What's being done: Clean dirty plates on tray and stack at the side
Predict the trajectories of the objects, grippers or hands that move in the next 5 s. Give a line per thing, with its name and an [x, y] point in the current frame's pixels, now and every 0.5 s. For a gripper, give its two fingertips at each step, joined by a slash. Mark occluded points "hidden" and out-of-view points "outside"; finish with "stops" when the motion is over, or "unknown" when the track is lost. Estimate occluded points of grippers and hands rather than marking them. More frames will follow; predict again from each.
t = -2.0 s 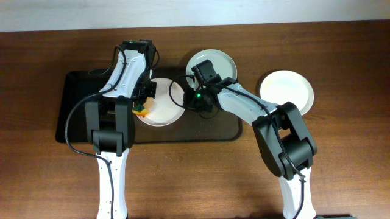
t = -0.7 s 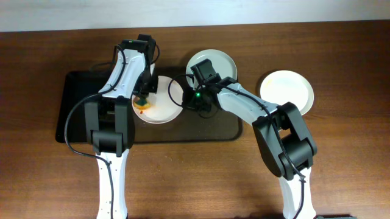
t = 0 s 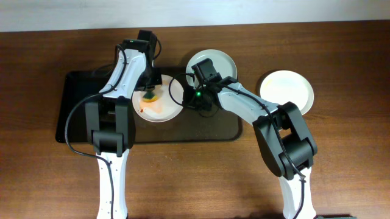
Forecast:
pale pink plate: [158, 98] [157, 101] [157, 102] [157, 105] [152, 113] [171, 87] [181, 82] [176, 90] [168, 100] [161, 107] [161, 107]
green and yellow sponge: [149, 93] [142, 105] [143, 109] [130, 64] [126, 64] [126, 64] [129, 63] [129, 68] [130, 73] [132, 77] [128, 54]
robot's left gripper: [156, 88]/[156, 88] [163, 102]/[163, 102] [145, 111]/[145, 111] [136, 64]/[136, 64] [129, 61]/[129, 61] [128, 61]/[128, 61] [132, 60]/[132, 60] [133, 76]/[133, 76] [133, 74]/[133, 74] [135, 76]/[135, 76] [130, 49]/[130, 49]
robot's right gripper: [183, 104]/[183, 104] [182, 105]/[182, 105] [182, 105]/[182, 105] [180, 104]/[183, 105] [176, 112]/[176, 112] [198, 81]/[198, 81] [197, 79]/[197, 79] [183, 108]/[193, 110] [181, 102]/[196, 102] [185, 107]/[185, 107] [185, 107]/[185, 108]

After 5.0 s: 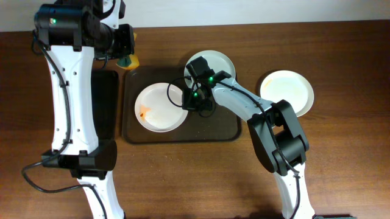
pale pink plate: [161, 107] [161, 107] [161, 107] [161, 107] [169, 98] [180, 87] [190, 75] [210, 73] [297, 84] [287, 91] [287, 91]
pale blue-green plate: [210, 74] [210, 74] [210, 74] [210, 74] [210, 74] [210, 74] [210, 74] [210, 74] [210, 74] [210, 74] [203, 85]
green and yellow sponge: [128, 54] [128, 82] [136, 94] [144, 106] [143, 105] [140, 101] [137, 96] stops
robot's left gripper: [130, 49]/[130, 49] [129, 76]/[129, 76] [152, 108]/[152, 108] [144, 107]/[144, 107] [133, 88]/[133, 88] stops
robot's right gripper: [185, 107]/[185, 108] [185, 108]/[185, 108] [185, 107]/[185, 107] [184, 107]/[185, 107] [184, 107]/[184, 107] [199, 101]/[199, 101] [213, 78]/[213, 78] [237, 80]/[237, 80] [324, 91]/[324, 92] [262, 70]/[279, 76] [226, 90]/[227, 91]

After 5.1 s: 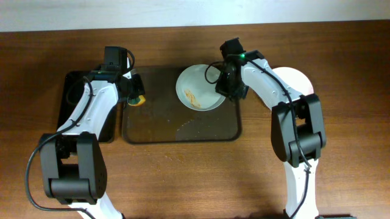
pale blue-green plate: [202, 88] [194, 95] [186, 103] [174, 99] [172, 98] [171, 98] [171, 98] [171, 99] [167, 97] [166, 96] [168, 100]
green and yellow sponge: [136, 96] [136, 96] [136, 96] [136, 96] [148, 97] [158, 98] [160, 97] [161, 96] [169, 91] [154, 91] [159, 103]
robot's left gripper: [134, 91]/[134, 91] [134, 91]/[134, 91] [134, 91]/[134, 91] [134, 91]/[134, 91] [153, 84]/[153, 84] [163, 86]/[163, 86] [161, 97]/[161, 97] [165, 93]/[165, 93] [150, 85]/[150, 85] [149, 88]/[149, 88] [165, 104]/[165, 104]
robot's right gripper: [225, 94]/[225, 95] [210, 88]/[225, 85] [211, 100]/[211, 100] [196, 97]/[199, 98] [194, 99]/[195, 99] [194, 99]/[194, 99] [193, 99]/[194, 99] stops

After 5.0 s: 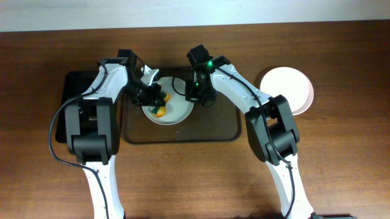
pale blue-green plate: [168, 100] [166, 98] [166, 99] [169, 100] [187, 90] [201, 70] [219, 77] [285, 72] [285, 83] [283, 89] [283, 89]
green and yellow sponge: [160, 105] [155, 88] [155, 91] [151, 106] [132, 76] [132, 75] [132, 75] [132, 74] [111, 77] [101, 87] [105, 103]
robot's left gripper: [164, 106]/[164, 106] [153, 96]/[153, 96] [156, 85]/[156, 85] [158, 109]/[158, 109] [135, 75]/[135, 75] [135, 73]/[135, 73] [135, 73]/[135, 73] [135, 72]/[135, 72] [135, 72]/[135, 72] [90, 86]/[90, 86] [76, 77]/[102, 72]
robot's right gripper: [191, 101]/[191, 101] [191, 100]/[191, 100] [190, 100]/[190, 100] [191, 101]/[191, 101] [216, 85]/[216, 85] [222, 70]/[222, 70] [234, 71]/[234, 71] [314, 77]/[314, 77] [297, 98]/[309, 106] [251, 80]/[277, 89] [254, 79]/[282, 88]

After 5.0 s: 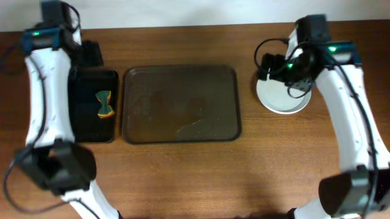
robot's left gripper: [73, 71]/[100, 66] [62, 54]/[96, 45] [63, 54]/[97, 45] [63, 54]/[97, 45] [63, 54]/[97, 45] [76, 50]/[111, 44] [83, 91]/[120, 88] [78, 136]/[113, 129] [84, 143]/[118, 137] stops
robot's right gripper: [257, 74]/[286, 82] [304, 81]/[347, 84] [284, 115]/[320, 113] [269, 133]/[301, 130] stops

